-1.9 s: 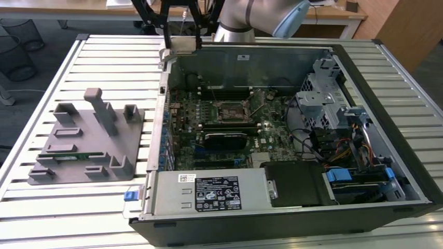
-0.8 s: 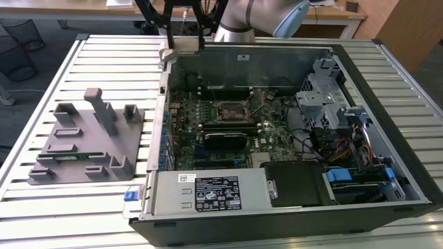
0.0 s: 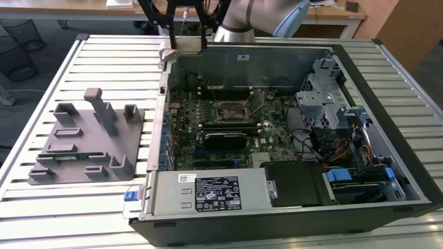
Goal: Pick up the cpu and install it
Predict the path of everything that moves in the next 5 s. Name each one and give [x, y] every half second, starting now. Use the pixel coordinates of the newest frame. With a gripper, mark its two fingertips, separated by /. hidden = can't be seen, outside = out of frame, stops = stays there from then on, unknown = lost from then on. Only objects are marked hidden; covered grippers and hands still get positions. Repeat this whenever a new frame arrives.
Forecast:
silver square CPU: [188, 45] [190, 45] [192, 46] [194, 46] [196, 46] [197, 46] [199, 46] [205, 46] [215, 46] [223, 46] [231, 46]
gripper: [202, 52]/[177, 52] [203, 52]/[179, 52] [205, 52]/[180, 52] [207, 52]/[183, 52] [208, 52]/[184, 52] [210, 52]/[186, 52] [212, 52]/[188, 52] [217, 52]/[193, 52] [226, 52]/[202, 53] [234, 52]/[210, 52] [242, 51]/[219, 51]

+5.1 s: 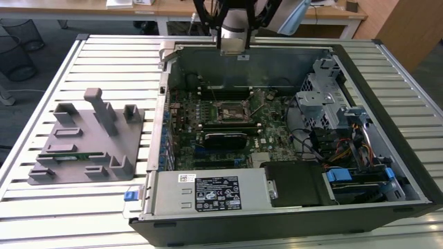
silver square CPU: [233, 46] [239, 44] [244, 44] stops
gripper: [243, 51]/[221, 51] [248, 49]/[226, 50] [254, 49]/[232, 49] [257, 49]/[235, 49] [257, 49]/[235, 49] [257, 48]/[235, 49] stops

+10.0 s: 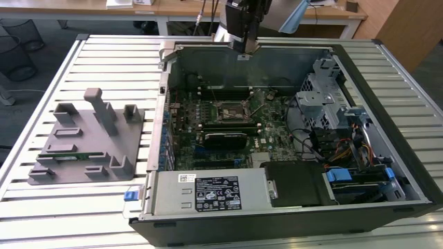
silver square CPU: [245, 46] [245, 46] [244, 46] [244, 46] [244, 46] [244, 47] [244, 47] [244, 49] [244, 51] [244, 53] [244, 55]
gripper: [248, 45]/[238, 55] [247, 45]/[239, 56] [246, 45]/[240, 56] [245, 45]/[240, 57] [244, 45]/[241, 57] [243, 45]/[242, 58] [242, 45]/[243, 59] [241, 46]/[244, 59] [242, 49]/[244, 62] [241, 52]/[244, 65] [241, 53]/[244, 67]

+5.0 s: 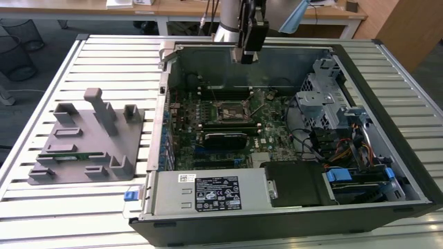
silver square CPU: [244, 55] [244, 57] [244, 58] [244, 59] [244, 60] [244, 61] [243, 62] [243, 63] [243, 64] stops
gripper: [241, 53]/[244, 67] [241, 55]/[244, 68] [241, 56]/[243, 69] [241, 57]/[243, 70] [241, 57]/[243, 71] [240, 58]/[243, 72] [240, 59]/[243, 72] [240, 60]/[243, 74] stops

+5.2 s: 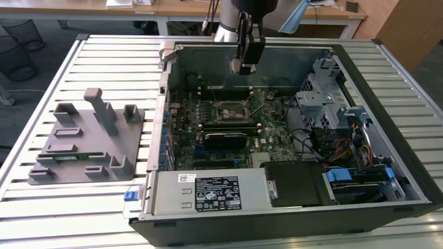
silver square CPU: [242, 67] [242, 69] [242, 70] [242, 72] [242, 73] [242, 74] [241, 75] [241, 76] stops
gripper: [240, 64]/[242, 77] [239, 65]/[242, 79] [239, 67]/[242, 81] [239, 69]/[241, 82] [239, 70]/[241, 83] [239, 71]/[241, 84] [239, 72]/[241, 85] [238, 73]/[241, 86] stops

